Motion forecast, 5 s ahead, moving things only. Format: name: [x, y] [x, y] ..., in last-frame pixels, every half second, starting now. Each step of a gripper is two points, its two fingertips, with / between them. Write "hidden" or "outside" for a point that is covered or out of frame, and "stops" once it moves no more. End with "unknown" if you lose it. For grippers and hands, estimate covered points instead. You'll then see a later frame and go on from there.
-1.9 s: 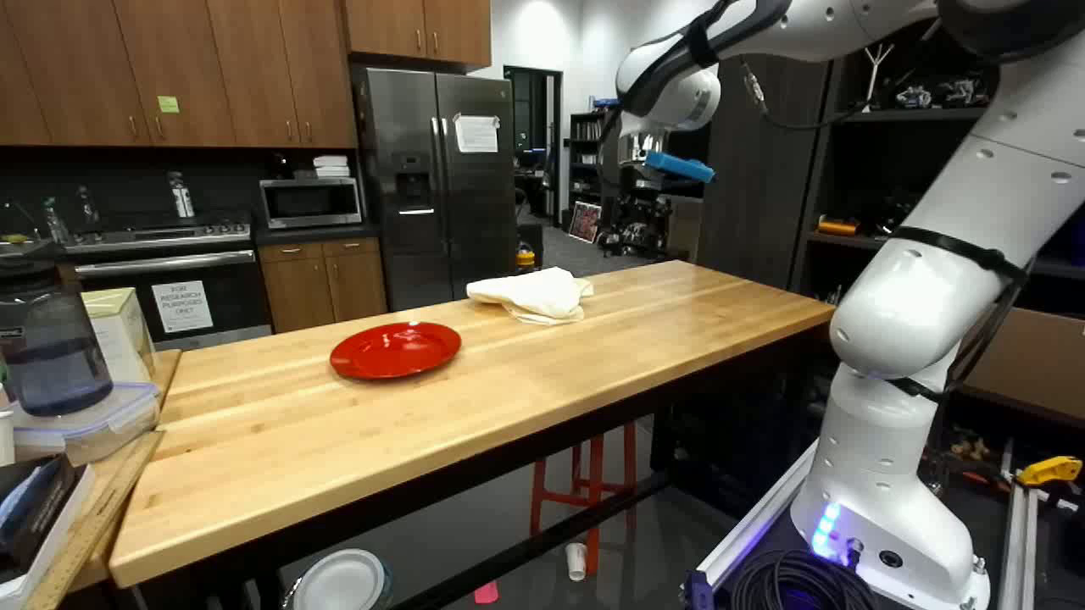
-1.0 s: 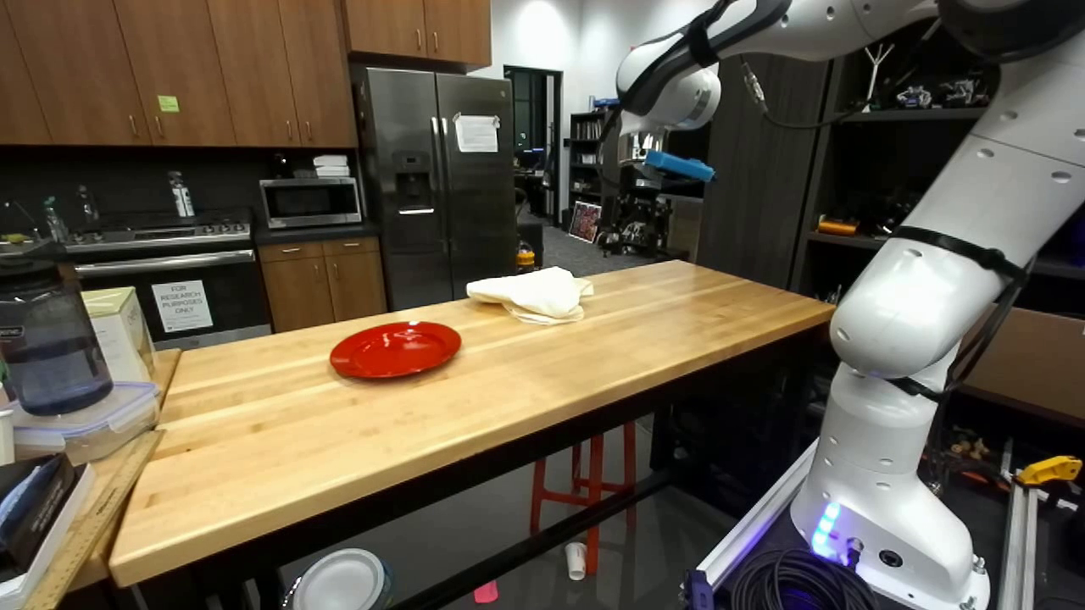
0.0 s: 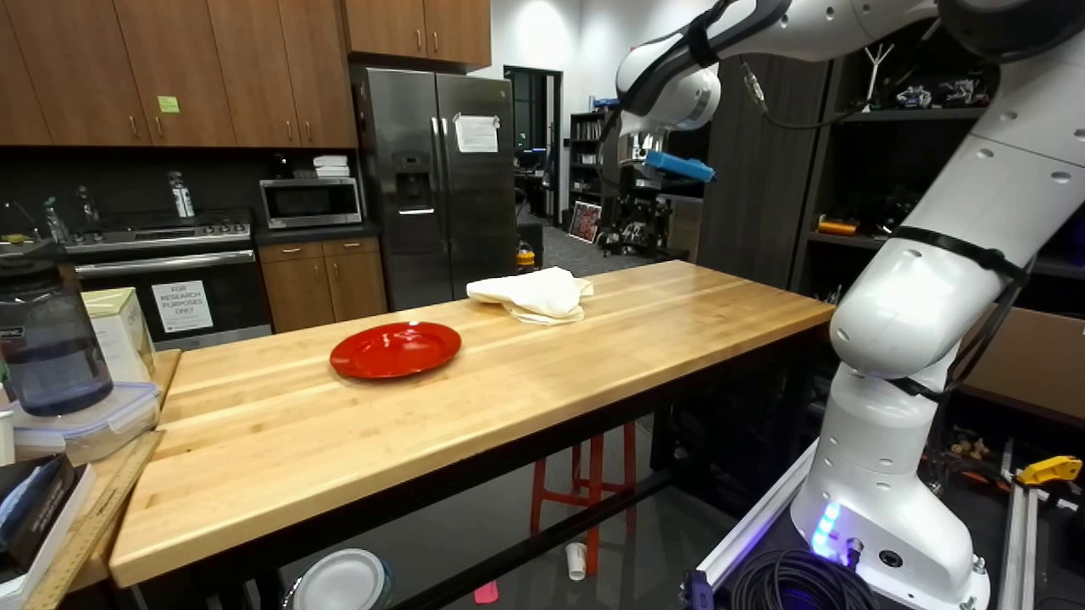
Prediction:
gripper: [649, 262]/[617, 259] [647, 261]/[614, 259] [629, 223]/[596, 219] [612, 175]/[576, 173] [604, 169]/[567, 167] [598, 191]/[562, 193] [597, 199]/[561, 201] [577, 204]/[541, 200] [563, 202]/[528, 190] [565, 216]/[532, 206] [571, 237]/[540, 229]

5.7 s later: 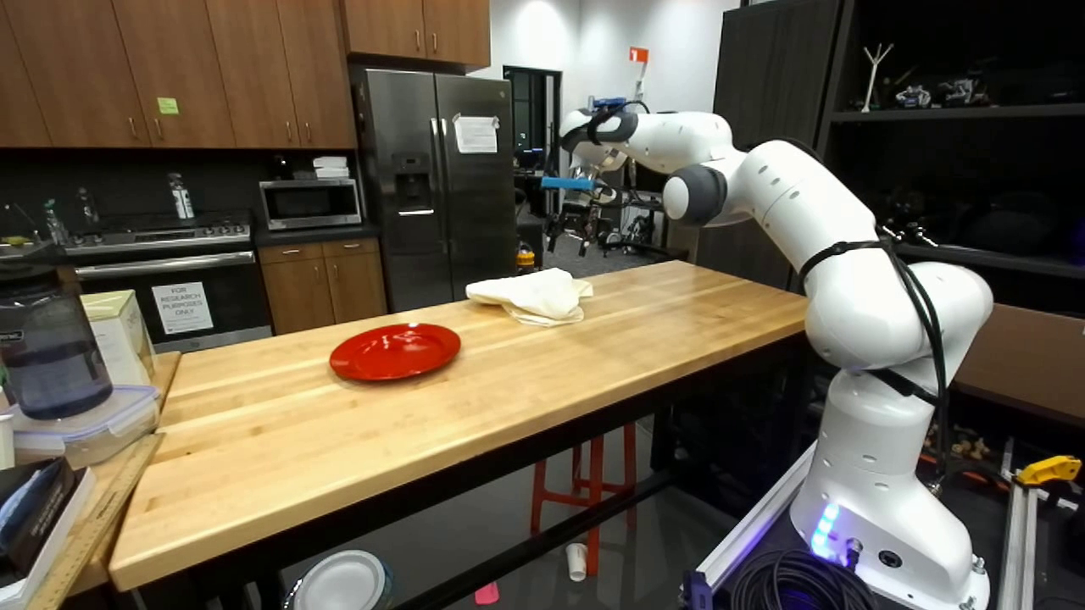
gripper: [580, 258]/[551, 253] [579, 263]/[551, 260] [561, 265]/[536, 258] [543, 271]/[527, 259] [549, 273]/[540, 260] [558, 276]/[556, 266] [561, 279]/[562, 271] [560, 284]/[562, 278] [557, 285]/[558, 282] [552, 280]/[552, 280] [534, 283]/[534, 283]

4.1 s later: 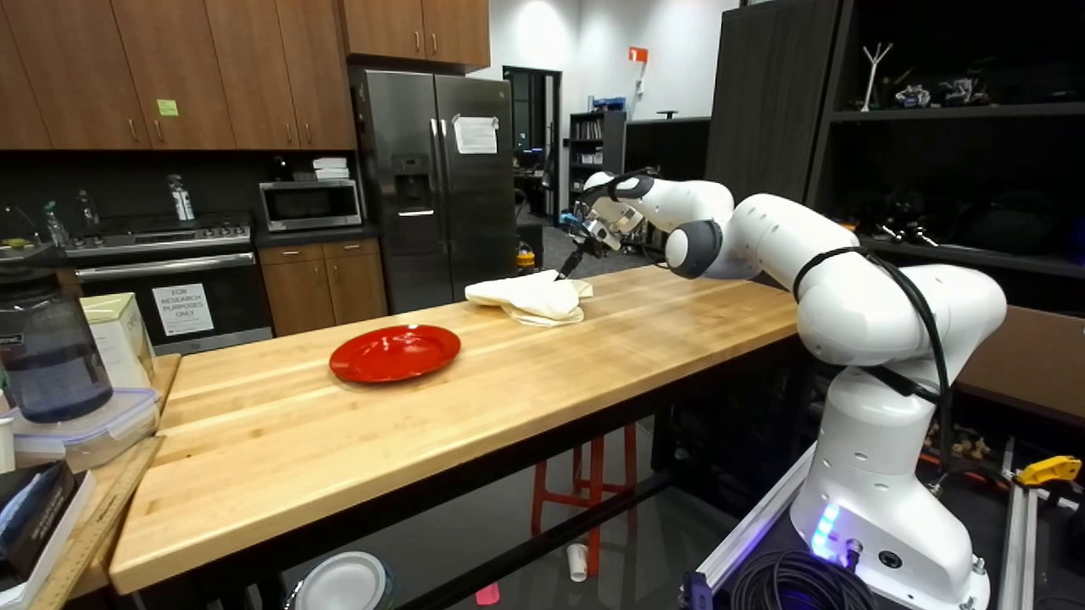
cream cloth: [534, 297] [532, 295] [524, 301] [515, 307] [512, 311] [513, 315] [508, 318] [498, 319] [482, 314] [460, 313] [432, 308]
red plate: [395, 351] [395, 351] [395, 351] [395, 351] [395, 351] [395, 351] [387, 355] [378, 360] [372, 364] [364, 370] [356, 376]
gripper: [556, 284]/[557, 282] [551, 279]/[551, 279] [533, 285]/[533, 285] [523, 298]/[523, 297] [512, 304]/[512, 304] [510, 309]/[510, 308] [505, 312]/[505, 312] [491, 312]/[490, 312] [467, 300]/[467, 299] [443, 295]/[442, 295] [410, 283]/[410, 282]

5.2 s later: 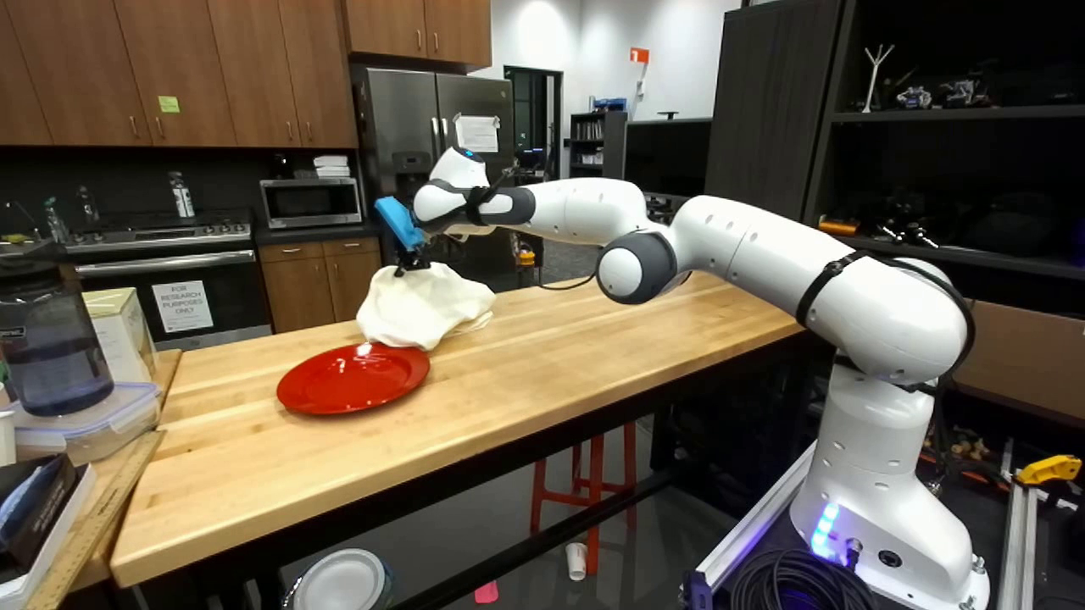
cream cloth: [420, 305] [397, 306] [369, 304] [330, 294] [321, 290] [330, 291] [349, 298] [378, 308] [404, 314] [419, 323] [407, 329]
gripper: [398, 275]/[397, 275] [366, 267]/[365, 267] [353, 261]/[352, 260] [329, 225]/[328, 224] [320, 214]/[319, 213] [336, 222]/[335, 221] [373, 240]/[372, 240] [428, 274]/[427, 274] [470, 312]/[469, 312] [484, 348]/[484, 348] [471, 364]/[470, 364]

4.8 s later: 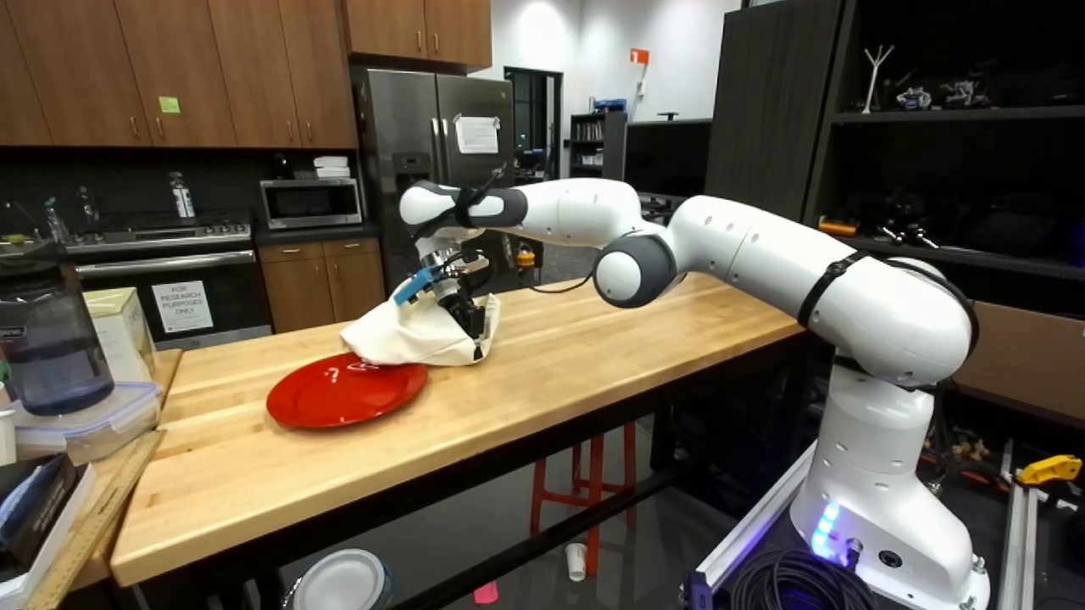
cream cloth: [420, 330] [388, 326] [361, 322] [373, 325] [384, 326] [382, 322] [373, 324] [373, 333] [372, 329] [374, 318] [386, 312]
red plate: [346, 388] [320, 393] [298, 397] [299, 397] [300, 398] [300, 398] [297, 400] [282, 410] [290, 410] stops
gripper: [479, 360]/[478, 360] [441, 365]/[441, 365] [384, 350]/[383, 350] [384, 354]/[383, 354] [440, 357]/[439, 357] [425, 347]/[424, 347] [384, 360]/[383, 360] [361, 382]/[360, 382] [398, 370]/[397, 369] [430, 339]/[429, 338] [454, 311]/[453, 310]

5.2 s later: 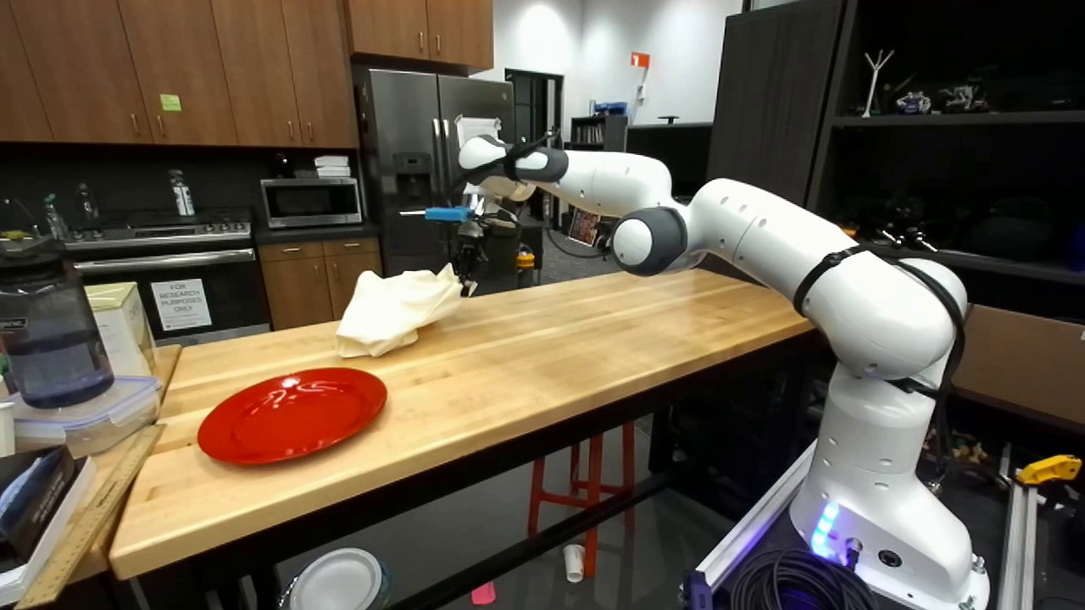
cream cloth: [395, 308] [433, 296] [478, 287] [503, 282] [521, 278] [540, 273] [543, 276] [547, 279] [547, 279] stops
gripper: [463, 298]/[463, 298] [483, 257]/[483, 257] [509, 230]/[509, 230] [525, 226]/[525, 226] [537, 225]/[537, 225] [563, 222]/[563, 222] [578, 231]/[578, 231] [580, 245]/[580, 245] [579, 246]/[579, 246] [573, 249]/[573, 249] [592, 259]/[592, 259]

